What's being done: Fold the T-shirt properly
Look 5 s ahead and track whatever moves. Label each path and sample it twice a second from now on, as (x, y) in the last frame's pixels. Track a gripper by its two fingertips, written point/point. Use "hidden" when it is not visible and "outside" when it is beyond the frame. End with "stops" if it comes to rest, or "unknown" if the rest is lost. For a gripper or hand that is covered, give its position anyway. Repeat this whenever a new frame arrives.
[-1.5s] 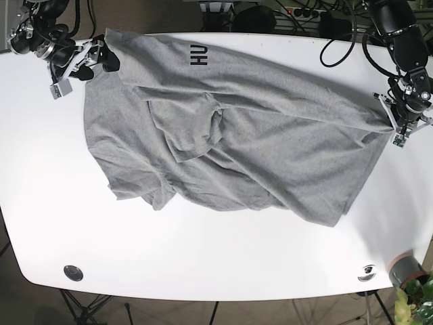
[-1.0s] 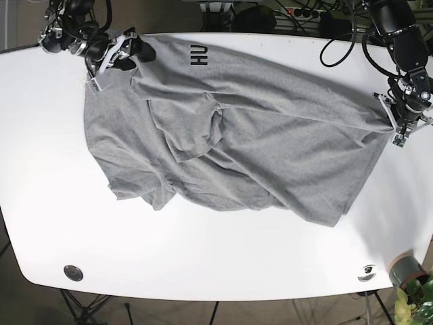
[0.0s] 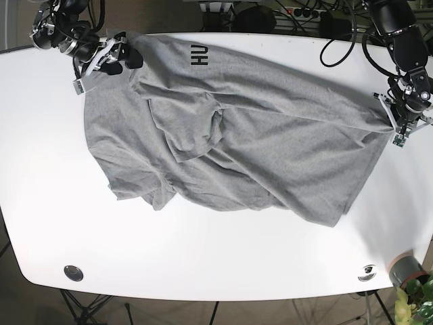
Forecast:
grey T-shirt: (230, 129) (230, 129) (230, 129) (230, 129) (227, 127) (218, 146) (213, 179) (210, 210) (209, 269) (201, 294) (208, 255)
robot's left gripper: (395, 127)/(394, 127) (391, 128)/(391, 128) (391, 128)/(391, 128) (391, 128)/(391, 128) (392, 131)/(391, 131) (353, 198)/(352, 198) (344, 241)/(343, 241) (345, 277)/(344, 277) outside outside (386, 281)/(385, 281)
robot's right gripper: (139, 67)/(121, 71) (140, 82)/(123, 84) (155, 77)/(138, 81) (147, 75)/(144, 76) (131, 75)/(130, 75) (98, 137)/(97, 137) (77, 195)/(75, 195) (70, 259)/(68, 259) outside outside (41, 243)/(39, 244)

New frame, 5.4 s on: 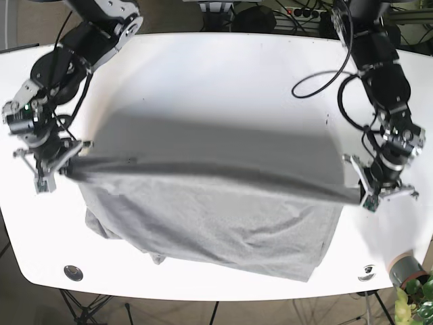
grey T-shirt: (216, 212) (223, 184) (229, 147) (230, 142) (233, 128) stops
robot's left gripper: (366, 207)/(366, 207) (385, 138)/(384, 137) (397, 95)/(396, 95) (402, 93)/(401, 93) (403, 84)/(402, 83) (406, 80)/(405, 80) (398, 107)/(398, 107) (394, 123)/(385, 119) (403, 131)/(382, 123) (399, 118)/(382, 114) (394, 110)/(378, 107)
robot's right gripper: (68, 173)/(66, 173) (80, 115)/(79, 115) (88, 69)/(87, 69) (84, 63)/(82, 63) (85, 47)/(83, 47) (84, 45)/(83, 45) (80, 67)/(79, 67) (80, 72)/(65, 73) (93, 62)/(64, 62) (108, 63)/(80, 65) (113, 65)/(92, 67)

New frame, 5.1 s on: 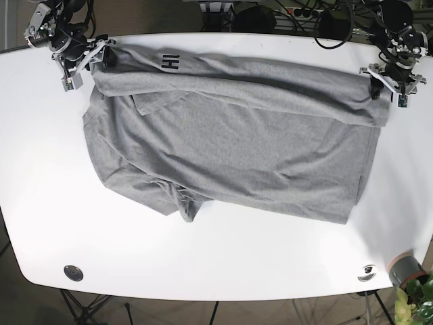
grey T-shirt: (232, 128) (234, 124) (235, 115) stops
robot's left gripper: (392, 103)/(375, 100) (385, 88)/(380, 87) (387, 59)/(385, 59) (402, 75)/(385, 72) (411, 115)/(393, 112) (404, 136)/(387, 134) (403, 132)/(385, 130) (402, 129)/(385, 127) (401, 134)/(384, 132) (398, 147)/(381, 143) (397, 146)/(380, 143)
robot's right gripper: (113, 65)/(97, 67) (105, 66)/(99, 67) (98, 62)/(92, 63) (103, 66)/(74, 75) (101, 99)/(73, 106) (115, 142)/(93, 146) (121, 185)/(101, 185) (133, 182)/(114, 182) (134, 179)/(123, 179) (133, 184)/(115, 184) (123, 186)/(95, 185)

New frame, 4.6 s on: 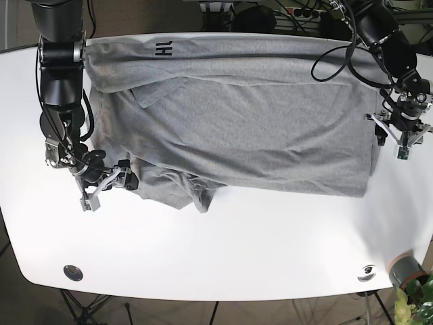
grey T-shirt: (233, 114) (233, 114) (233, 114) (233, 114) (233, 114) (233, 114) (233, 114) (233, 116) (229, 122) (227, 121) (227, 110)
robot's left gripper: (398, 147)/(381, 143) (397, 146)/(380, 143) (397, 147)/(380, 143) (399, 155)/(382, 153) (401, 180)/(373, 182) (377, 184)/(351, 188) (357, 187)/(350, 187) (347, 190)/(346, 190) (363, 189)/(363, 189) (373, 183)/(372, 182) (382, 157)/(381, 157)
robot's right gripper: (134, 186)/(111, 185) (127, 185)/(98, 184) (141, 184)/(114, 183) (133, 179)/(125, 178) (130, 178)/(128, 178) (128, 179)/(127, 178) (129, 179)/(128, 179) (127, 182)/(125, 182) (108, 191)/(106, 190) (94, 189)/(92, 189) (85, 164)/(83, 164)

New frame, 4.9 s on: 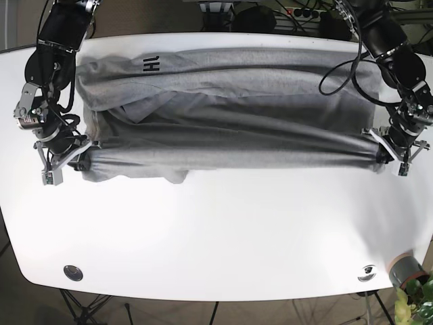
grey T-shirt: (227, 111) (227, 104) (227, 96) (227, 92) (227, 92) (227, 92) (227, 92) (227, 91) (227, 89) stops
robot's left gripper: (382, 165)/(382, 165) (382, 129)/(381, 129) (378, 102)/(377, 102) (387, 106)/(368, 99) (379, 122)/(359, 115) (374, 117)/(355, 110) (368, 107)/(349, 101) stops
robot's right gripper: (85, 170)/(82, 169) (89, 136)/(87, 136) (95, 112)/(93, 112) (101, 118)/(72, 115) (126, 142)/(96, 142) (143, 143)/(115, 145) (162, 144)/(134, 146) (150, 143)/(148, 143) (133, 128)/(130, 128) (128, 110)/(121, 110) (116, 111)/(88, 106)

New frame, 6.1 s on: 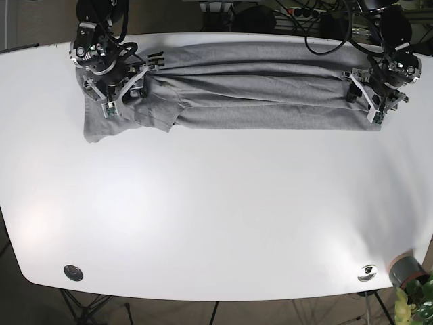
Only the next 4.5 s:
grey T-shirt: (229, 89) (227, 104) (228, 123) (228, 132) (227, 133) (227, 133) (227, 133) (228, 131) (221, 131) (193, 131)
robot's left gripper: (369, 108)/(351, 102) (361, 130)/(343, 124) (367, 150)/(350, 145) (395, 160)/(374, 159) (390, 143)/(366, 142) (383, 132)/(360, 133) (371, 136)/(348, 137) (361, 136)/(358, 136) (341, 149)/(338, 147) (269, 147)/(265, 144)
robot's right gripper: (142, 95)/(127, 96) (138, 111)/(123, 111) (136, 140)/(122, 140) (133, 141)/(119, 141) (133, 138)/(119, 138) stops

